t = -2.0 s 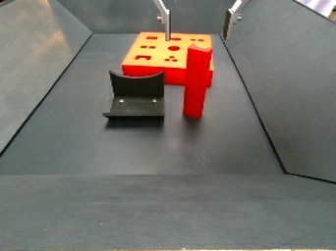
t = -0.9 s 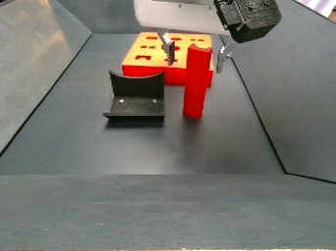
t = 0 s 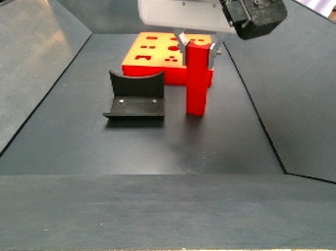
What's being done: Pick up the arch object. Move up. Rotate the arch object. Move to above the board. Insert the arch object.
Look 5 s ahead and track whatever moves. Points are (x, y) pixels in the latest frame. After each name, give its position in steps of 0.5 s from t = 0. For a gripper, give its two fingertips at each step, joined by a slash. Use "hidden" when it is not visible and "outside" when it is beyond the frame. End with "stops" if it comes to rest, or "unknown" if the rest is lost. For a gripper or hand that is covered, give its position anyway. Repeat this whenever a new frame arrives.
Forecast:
red arch peg: (197, 79) (197, 76) (199, 60) (206, 45) (213, 31) (217, 22) stops
gripper: (188, 64)/(207, 67) (188, 62)/(207, 65) (189, 44)/(209, 46) (206, 8)/(228, 10) outside outside/(229, 0) outside/(226, 1) outside/(222, 1) outside/(218, 1) outside/(214, 0) outside

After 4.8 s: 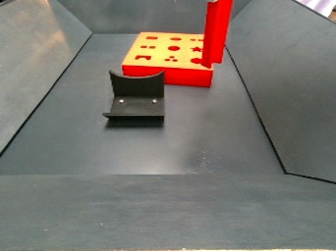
red arch peg: (217, 21) (217, 21) (217, 21) (216, 32) (212, 57) (209, 71) stops
gripper: outside/(213, 0) outside outside (229, 9)/(208, 9) (222, 44)/(203, 44) (218, 58)/(200, 58) (218, 58)/(200, 59) (229, 55)/(188, 55) (237, 25)/(192, 24) (237, 21)/(196, 24) (232, 19)/(201, 27)

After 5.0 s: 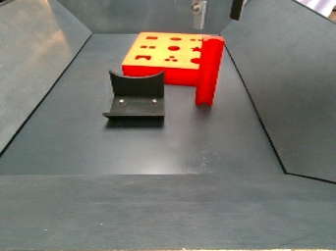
red arch peg: (209, 71) (209, 71) (209, 71) (209, 71) (209, 71) (209, 71) (209, 71) (209, 71) (209, 71) (210, 71) (212, 61)
gripper: (232, 19)/(201, 27) (226, 17)/(207, 29) (218, 16)/(216, 31) (211, 16)/(224, 31) (205, 16)/(232, 31) (199, 17)/(237, 29) (195, 19)/(240, 27) (194, 22)/(241, 25) (195, 34)/(239, 34) (192, 58)/(233, 58) (201, 55)/(220, 56)

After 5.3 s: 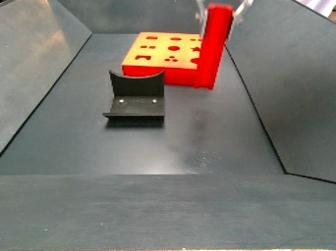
red arch peg: (213, 47) (216, 25) (220, 2) (211, 0) hidden hidden (178, 0) (165, 10) (153, 21) (145, 27) (141, 29)
gripper: (204, 38)/(224, 40) (209, 2)/(232, 5) outside outside outside outside outside outside (141, 6)/(156, 8) (135, 15)/(150, 17) (132, 19)/(147, 21)

